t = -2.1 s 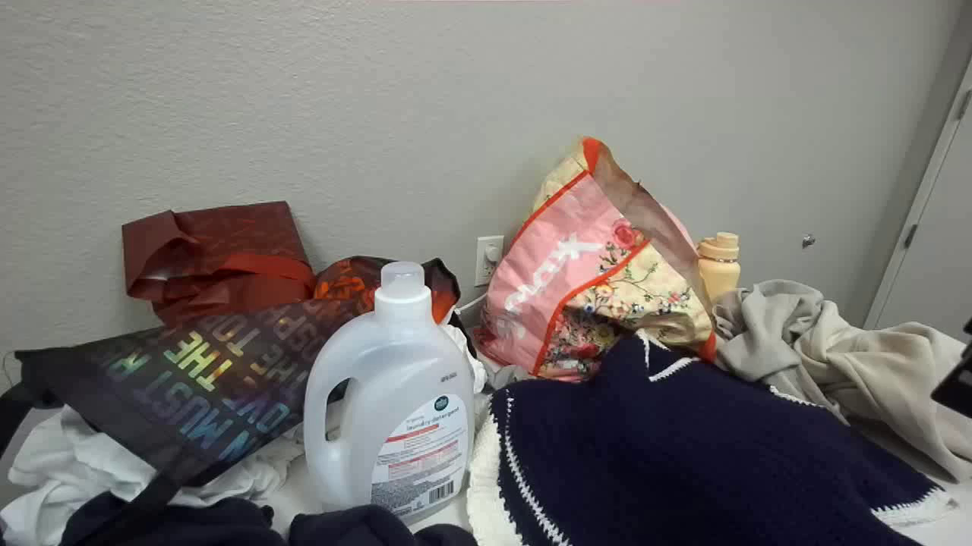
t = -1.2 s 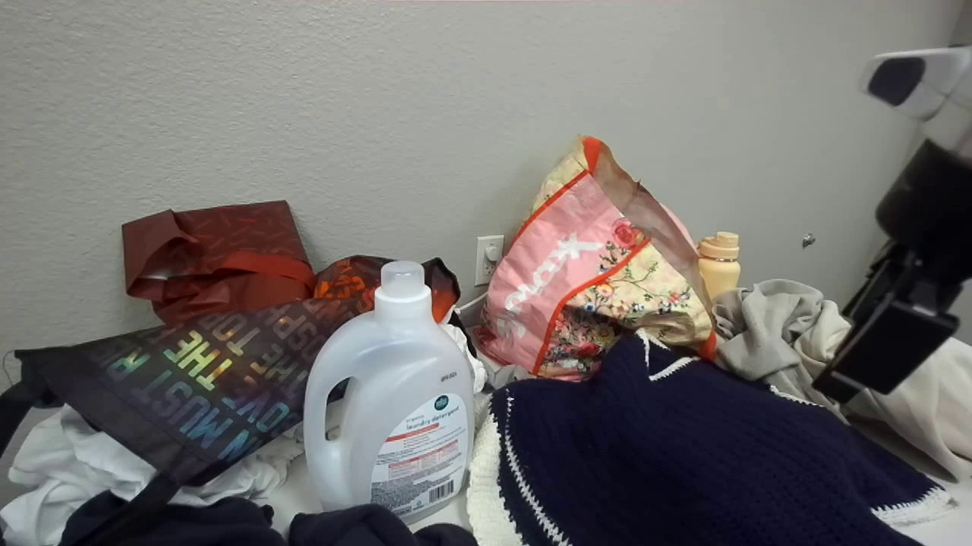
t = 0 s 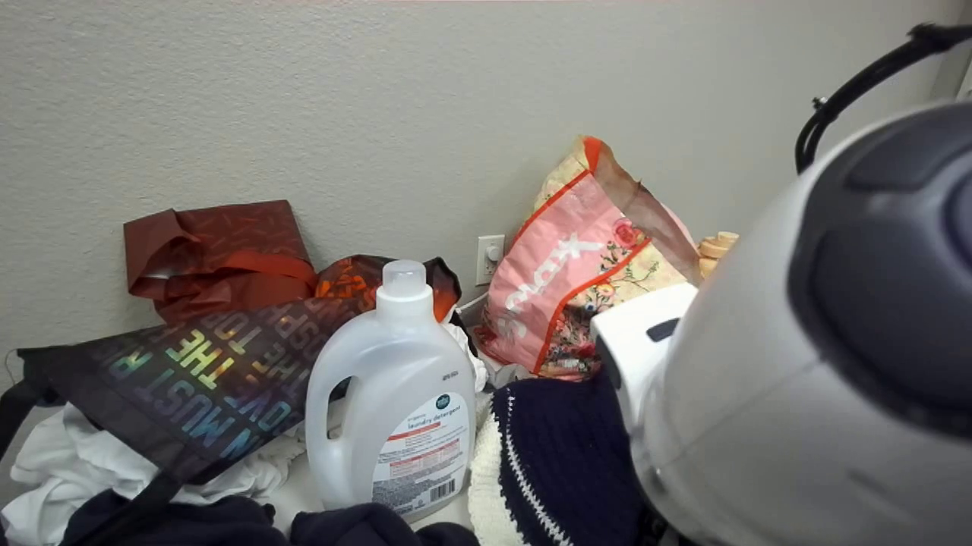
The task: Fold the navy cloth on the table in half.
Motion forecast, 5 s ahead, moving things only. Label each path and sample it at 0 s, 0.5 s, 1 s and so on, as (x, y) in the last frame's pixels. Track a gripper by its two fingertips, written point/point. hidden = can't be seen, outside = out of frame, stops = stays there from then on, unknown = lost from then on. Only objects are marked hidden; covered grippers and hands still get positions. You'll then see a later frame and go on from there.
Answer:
gripper: (672, 437)/(647, 538) (649, 489)/outside (613, 543)/outside outside outside outside outside outside outside outside outside

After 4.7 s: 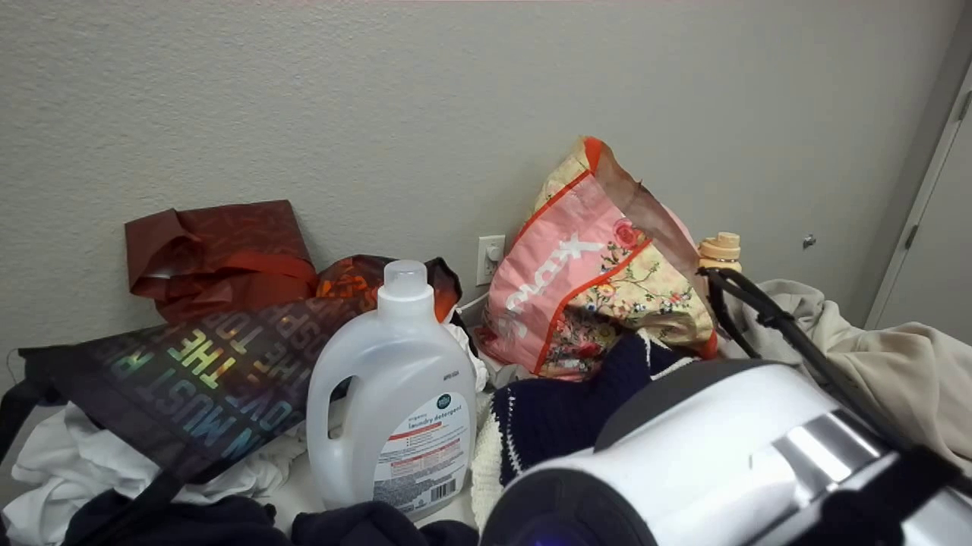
navy knitted cloth with cream trim: (690, 467) (691, 466) (692, 465) (698, 461) (710, 453) (718, 447) (720, 446) (720, 445) (720, 445) (728, 439) (740, 432)
gripper: outside (652, 531)/(648, 538) (662, 526)/(659, 532) (669, 490)/(665, 495) (678, 421)/(674, 425) (708, 399)/(704, 402) (712, 399)/(707, 401) (712, 401)/(707, 403) (710, 401)/(705, 403) (713, 388)/(708, 389) (751, 375)/(745, 376)

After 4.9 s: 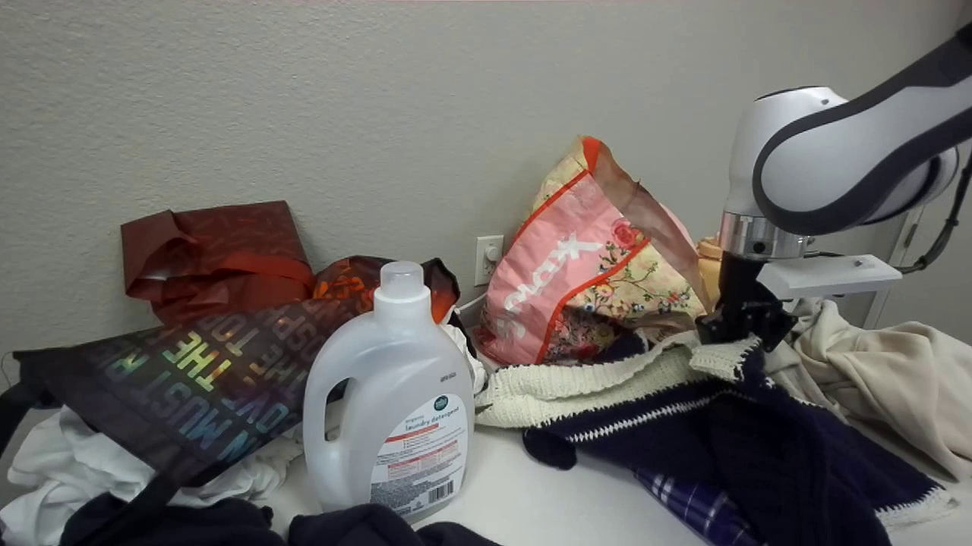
navy knitted cloth with cream trim: (735, 434) (752, 426) (768, 423) (781, 427) (788, 431) (787, 434) stops
gripper: (740, 379)/(734, 380) (783, 367)/(778, 367) (826, 381)/(820, 381) (881, 400)/(874, 400) (928, 424)/(922, 424) (946, 436)/(937, 436) (953, 435)/(909, 435) (890, 366)/(836, 365) (832, 347)/(783, 341) (750, 381)/(701, 372) (697, 387)/(650, 379)

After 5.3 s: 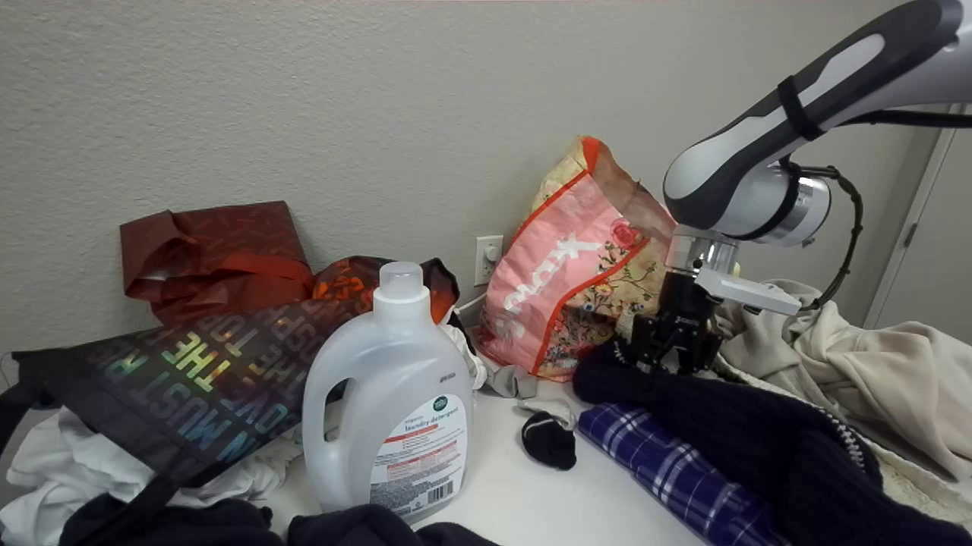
gripper: (680, 394)/(647, 389) (661, 390)/(654, 389) (689, 381)/(684, 380) (721, 377)/(691, 372) (790, 356)/(732, 350) (828, 357)/(769, 351) (782, 398)/(735, 404) (740, 414)/(701, 433) (720, 422)/(697, 437) (719, 435)/(715, 438) (750, 448)/(747, 450)

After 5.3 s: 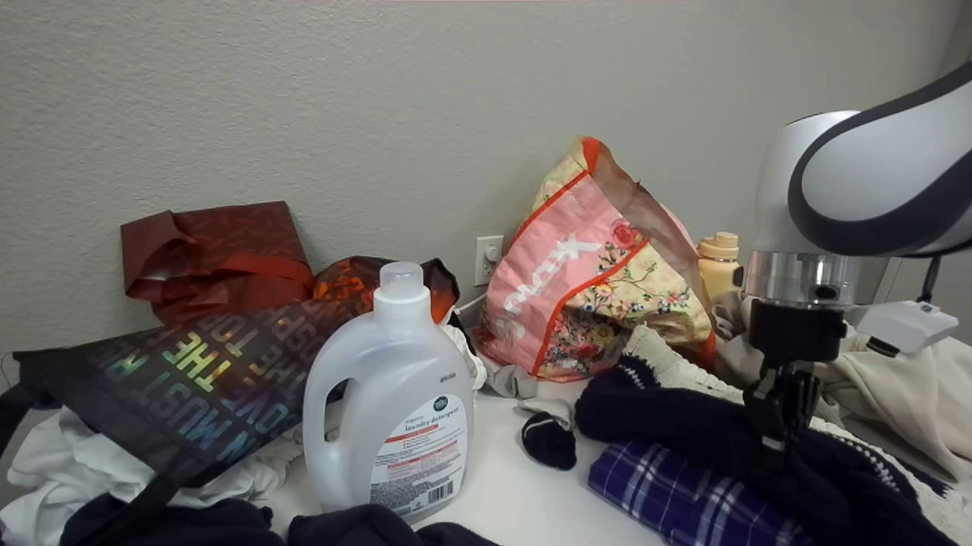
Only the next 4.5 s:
navy knitted cloth with cream trim: (771, 450) (771, 460) (770, 463) (770, 463) (770, 464) (766, 467) (751, 472) (740, 473) (731, 473) (723, 473)
blue plaid cloth: (699, 504) (700, 520) (700, 523) (700, 524) (700, 525) (697, 526) (676, 530) (666, 529) (658, 528) (652, 526)
small black sock bundle: (548, 440) (548, 440) (548, 440) (548, 440) (548, 440) (548, 440) (538, 436) (530, 432) (523, 429) (518, 426)
gripper: (779, 466)/(777, 468) (809, 503)/(802, 508) (799, 453)/(767, 465) (823, 421)/(771, 429) (833, 465)/(774, 475) (814, 486)/(767, 495) (762, 496)/(750, 498) (725, 490)/(689, 492) (721, 444)/(656, 442) (785, 403)/(717, 397)

